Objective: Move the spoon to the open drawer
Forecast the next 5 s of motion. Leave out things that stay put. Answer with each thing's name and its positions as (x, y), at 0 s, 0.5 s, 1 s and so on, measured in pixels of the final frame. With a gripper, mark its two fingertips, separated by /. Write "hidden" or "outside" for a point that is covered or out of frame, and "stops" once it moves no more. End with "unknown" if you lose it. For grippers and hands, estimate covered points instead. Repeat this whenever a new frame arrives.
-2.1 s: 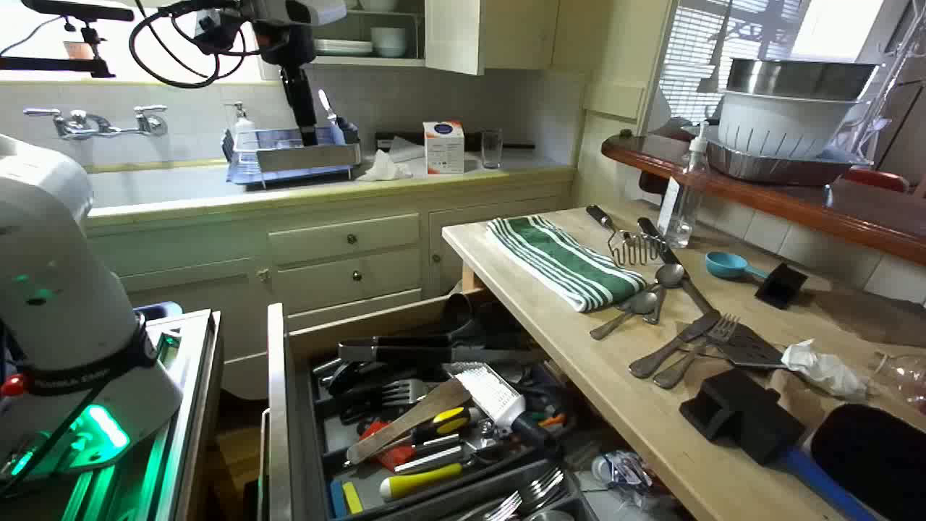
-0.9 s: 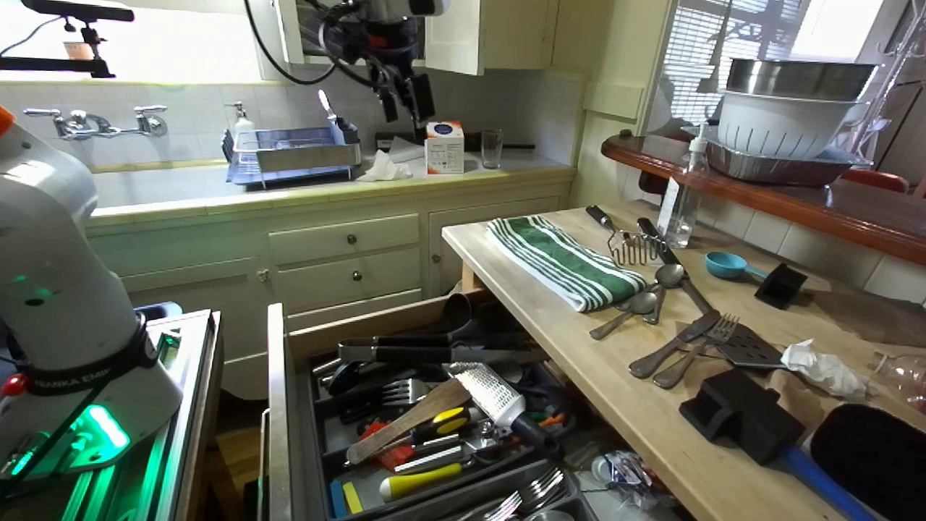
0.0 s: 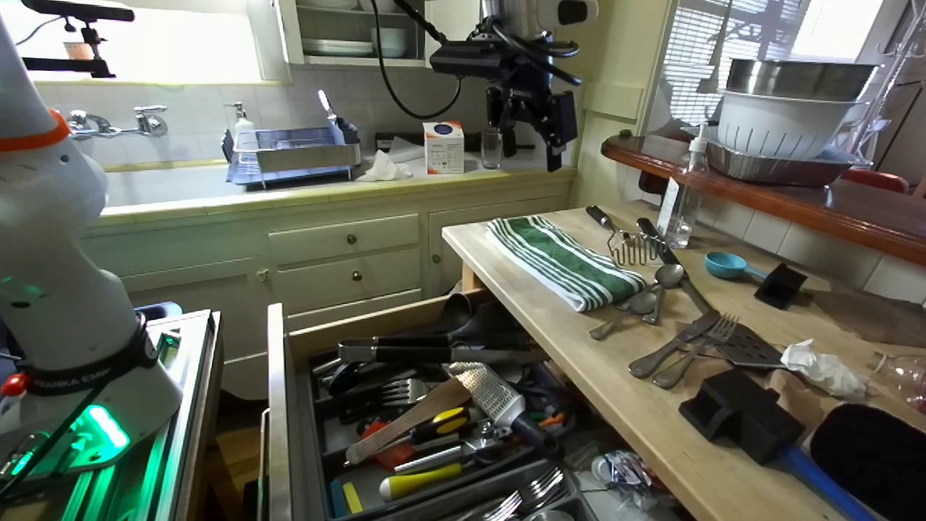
gripper: (554, 170)/(512, 158) (555, 169)/(513, 157) (586, 213)/(540, 198) (627, 249)/(576, 232) (644, 288)/(599, 270) (640, 309)/(599, 290) (632, 321)/(599, 303) (626, 322)/(600, 307) (624, 325)/(601, 311) (618, 325)/(605, 317) (615, 326)/(607, 322)

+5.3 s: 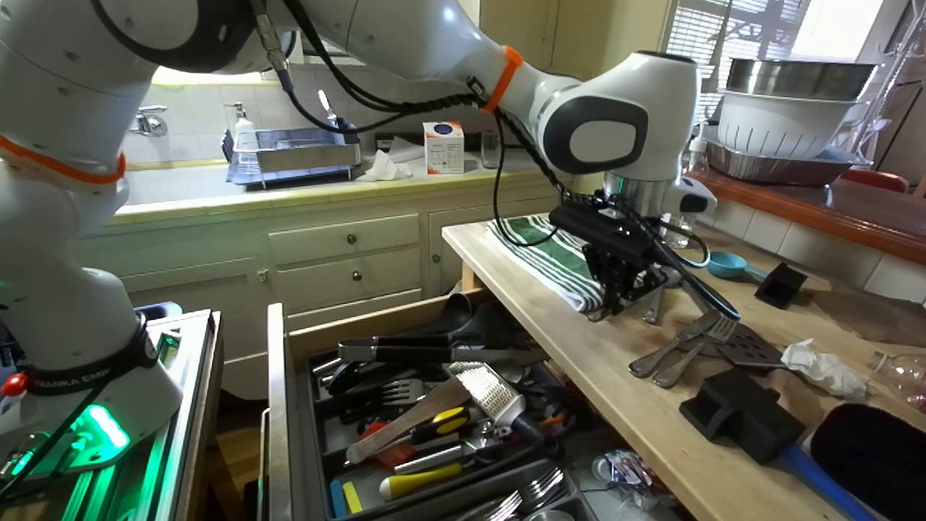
metal spoon: (625, 297) (613, 340) (600, 383) (589, 424) hidden hidden hidden hidden hidden hidden hidden
gripper: (616, 314)/(609, 310) (592, 275)/(586, 270) (550, 330)/(547, 321) (542, 434)/(539, 422) (547, 444)/(544, 432) outside outside outside outside outside outside

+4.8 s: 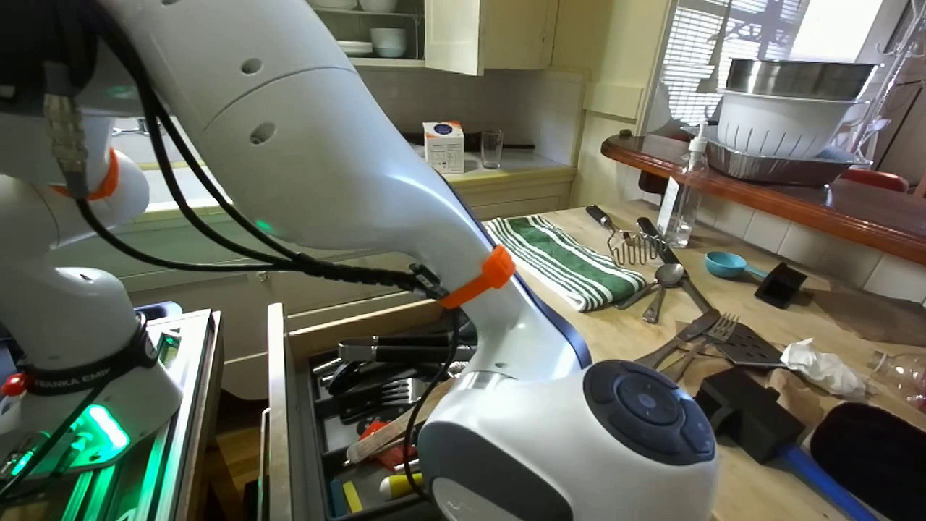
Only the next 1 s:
gripper: outside outside/(502, 518) (490, 513)/(466, 424)

